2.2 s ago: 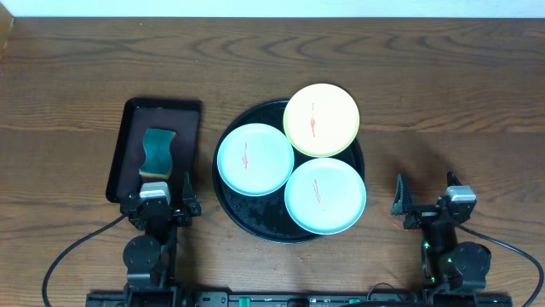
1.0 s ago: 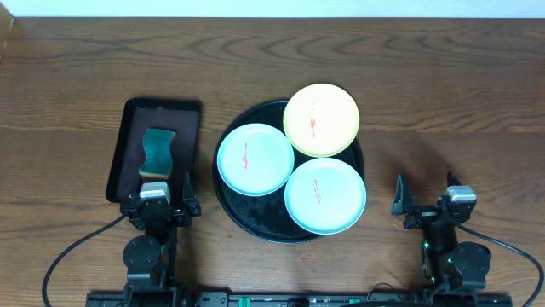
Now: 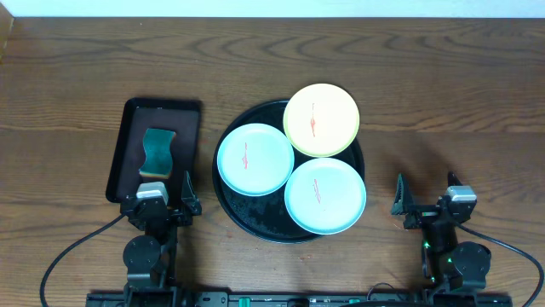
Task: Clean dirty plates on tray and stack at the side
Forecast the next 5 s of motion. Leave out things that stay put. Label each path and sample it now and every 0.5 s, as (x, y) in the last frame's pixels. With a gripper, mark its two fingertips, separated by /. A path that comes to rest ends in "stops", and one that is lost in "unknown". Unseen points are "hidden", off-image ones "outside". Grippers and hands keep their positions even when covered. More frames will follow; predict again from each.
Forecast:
robot's left gripper: (151, 179)/(195, 176) (151, 180)/(195, 176) (143, 161)/(190, 157) (142, 135)/(191, 131) (160, 132)/(205, 129) (153, 140)/(196, 133) (136, 149)/(178, 138) (136, 151)/(178, 140) (134, 149)/(176, 138) (141, 152)/(178, 143) (147, 156)/(172, 151)
robot's right gripper: (402, 174)/(447, 173) (402, 174)/(446, 174) (409, 158)/(456, 159) (397, 123)/(441, 124) (374, 104)/(407, 109) (310, 126)/(331, 129) (293, 145)/(302, 146) (288, 156)/(295, 157) (290, 159)/(291, 159) stops

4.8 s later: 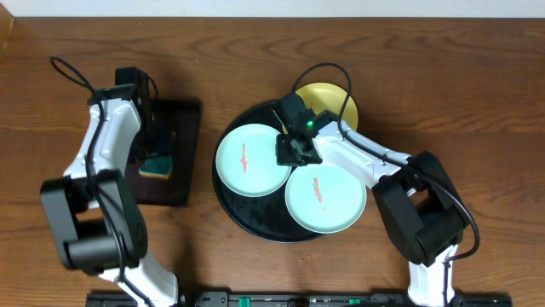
green and yellow sponge: (158, 153) (158, 153) (157, 153) (155, 148) (158, 139) (166, 135) (175, 132) (222, 138) (246, 159) (247, 140) (241, 158)
light blue plate: (325, 195) (325, 195) (325, 195) (325, 195) (325, 195) (325, 195) (325, 195) (325, 195) (325, 195) (313, 202) (326, 191)
yellow plate: (320, 119) (320, 119) (320, 119) (320, 119) (320, 119) (320, 119) (320, 119) (320, 119) (320, 119) (329, 127) (317, 117)
robot's left gripper: (144, 160)/(170, 153) (150, 147)/(174, 144) (160, 153)/(172, 151) (162, 149)/(165, 149) (164, 123)/(166, 123) (165, 122)/(167, 122) (168, 121)/(170, 121) (233, 128)/(235, 127) (257, 153)/(259, 152) (255, 129)/(257, 129) (249, 154)/(251, 153)

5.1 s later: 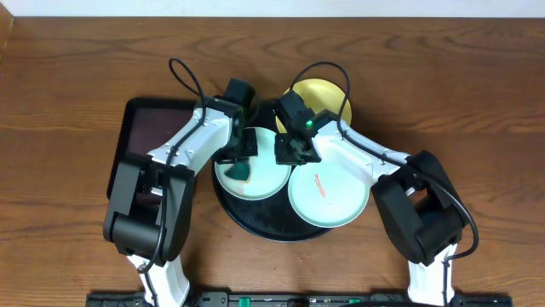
green and yellow sponge: (239, 161) (247, 153) (244, 138) (240, 139) (227, 148) (199, 137) (188, 132) stops
light blue plate: (253, 164) (252, 161) (251, 159) (251, 159) (250, 159) (248, 161) (255, 156) (269, 148) (271, 140) (265, 133) (272, 129)
robot's left gripper: (251, 157)/(253, 157) (261, 145)/(263, 145) (249, 123)/(251, 123) (244, 129)/(246, 129) (256, 151)/(258, 151) (200, 110)/(202, 109) (196, 118)/(198, 117) stops
robot's right gripper: (288, 156)/(288, 156) (288, 157)/(288, 157) (288, 157)/(288, 157) (288, 157)/(288, 157) (287, 157)/(287, 157) (287, 157)/(287, 157) (283, 152)/(283, 152) (304, 136)/(304, 136) (302, 129)/(302, 129) (300, 121)/(300, 121) (292, 127)/(292, 127)

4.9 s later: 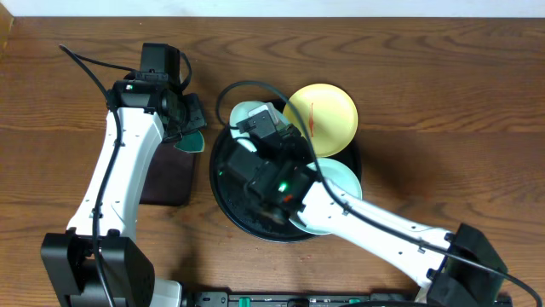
green and yellow sponge: (188, 132) (188, 132) (188, 132) (188, 132) (188, 132) (188, 134) (182, 142) (181, 148) (195, 139) (221, 148) (243, 159)
light blue plate: (260, 128) (321, 135) (383, 142) (406, 157) stops
light blue plate: (321, 196) (321, 196) (321, 196) (321, 196) (321, 196) (321, 196) (321, 196) (306, 194) (267, 188) (265, 188) (262, 185)
robot's left gripper: (196, 119)/(198, 118) (196, 119)/(198, 118) (196, 119)/(198, 118) (196, 119)/(198, 118) (196, 119)/(198, 118) (196, 120)/(199, 119) (192, 129)/(194, 129) (181, 131)/(183, 130) (207, 125)/(209, 124) (228, 137)/(230, 136) (252, 152)/(254, 151)
robot's right gripper: (291, 128)/(291, 128) (367, 105)/(367, 105) (462, 137)/(462, 137) (443, 168)/(443, 168) (423, 144)/(438, 152) (361, 177)/(376, 179) (357, 194)/(360, 194) (346, 183)/(346, 183) (303, 186)/(303, 186) (293, 182)/(300, 182) (298, 182)/(298, 182)

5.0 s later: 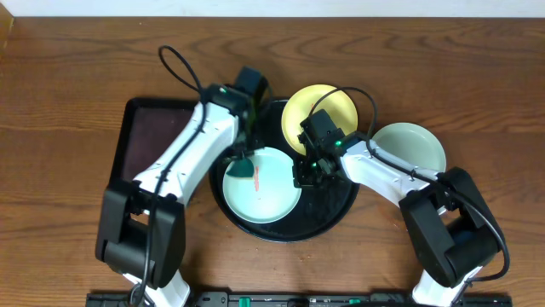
green and yellow sponge: (243, 159) (249, 162) (255, 166) (259, 170) (255, 176) (251, 181) (269, 179) (246, 167) (223, 153) stops
light blue plate: (262, 185) (262, 184) (262, 182) (262, 181) (263, 182) (263, 182) (263, 182) (261, 181) (265, 182) (297, 167) (320, 148)
robot's left gripper: (252, 152)/(254, 151) (266, 169)/(268, 168) (276, 155)/(277, 155) (273, 169)/(275, 169) (281, 161)/(284, 162) (255, 168)/(257, 168) (289, 170)/(291, 170) (254, 158)/(256, 158) (231, 140)/(233, 139) (236, 140)/(238, 139) (235, 140)/(237, 139)
robot's right gripper: (298, 182)/(298, 182) (298, 182)/(298, 182) (298, 181)/(298, 181) (298, 181)/(298, 181) (298, 181)/(298, 181) (298, 180)/(298, 180) (298, 180)/(298, 180) (298, 180)/(298, 180) (300, 181)/(300, 181) (336, 160)/(336, 160) (360, 148)/(360, 148)

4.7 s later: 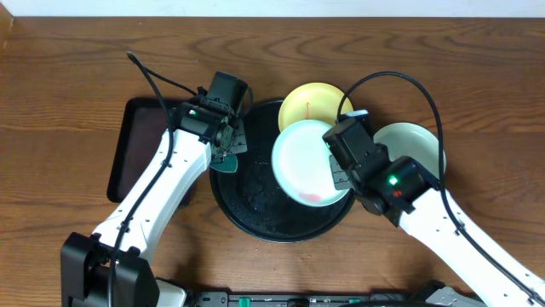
green and yellow sponge: (226, 153) (226, 153) (226, 153) (226, 153) (226, 152) (226, 151) (226, 151) (226, 151) (226, 151) (226, 151) (247, 151)
light blue plate: (313, 163) (323, 141) (331, 125) (340, 141) (387, 149) (402, 152) (401, 157) stops
yellow plate: (316, 119) (316, 119) (316, 119) (316, 119) (316, 119) (316, 119) (316, 119) (316, 120) (317, 120) (292, 148) (284, 164)
robot's left gripper: (235, 140)/(237, 139) (235, 140)/(237, 139) (235, 140)/(237, 139) (235, 139)/(237, 139) (235, 137)/(238, 137) (236, 136)/(238, 135) (236, 136)/(238, 135) (237, 135)/(239, 135) (237, 135)/(239, 135) (237, 135)/(239, 135) (249, 131)/(251, 131)
robot's right gripper: (353, 155)/(353, 155) (360, 145)/(360, 145) (368, 136)/(368, 136) (374, 146)/(374, 146) (431, 154)/(431, 154) (438, 165)/(447, 169) (398, 106)/(416, 110) (347, 106)/(361, 107) (350, 115)/(350, 115) (326, 137)/(326, 137) (317, 160)/(317, 160)

